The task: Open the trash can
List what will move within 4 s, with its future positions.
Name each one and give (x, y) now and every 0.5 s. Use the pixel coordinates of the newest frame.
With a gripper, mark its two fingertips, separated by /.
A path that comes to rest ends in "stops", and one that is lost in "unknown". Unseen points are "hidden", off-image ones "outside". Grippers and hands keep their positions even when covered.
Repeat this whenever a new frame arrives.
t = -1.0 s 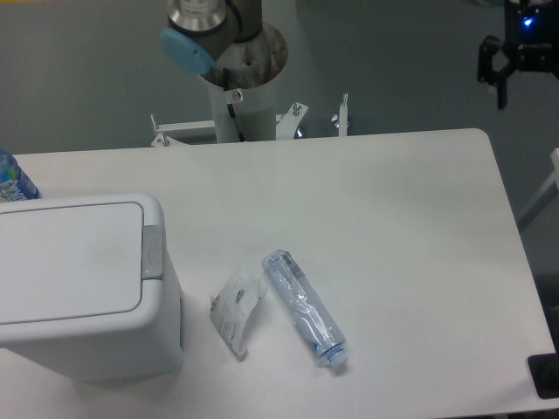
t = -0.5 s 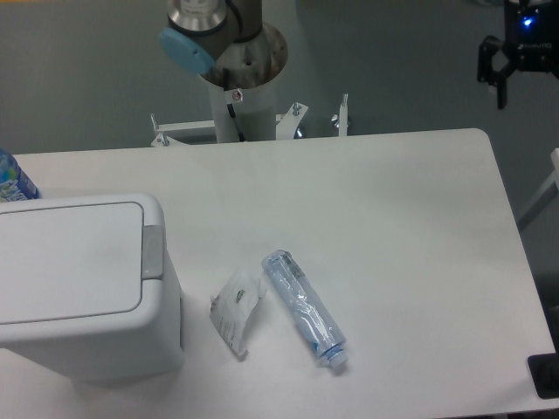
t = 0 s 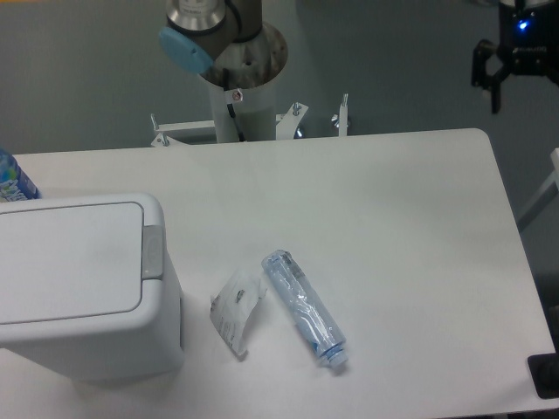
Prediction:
white trash can lid: (69, 261) (69, 261) (69, 261) (69, 261) (69, 261) (69, 261) (68, 259) (67, 257) (26, 251)
gripper: outside/(504, 106) (518, 143)/(448, 146) (391, 207)/(325, 211) (289, 241)/(224, 236) (240, 255)/(175, 248) (227, 258)/(162, 249) (227, 258)/(162, 250) (217, 263)/(153, 254) (222, 264)/(158, 256)

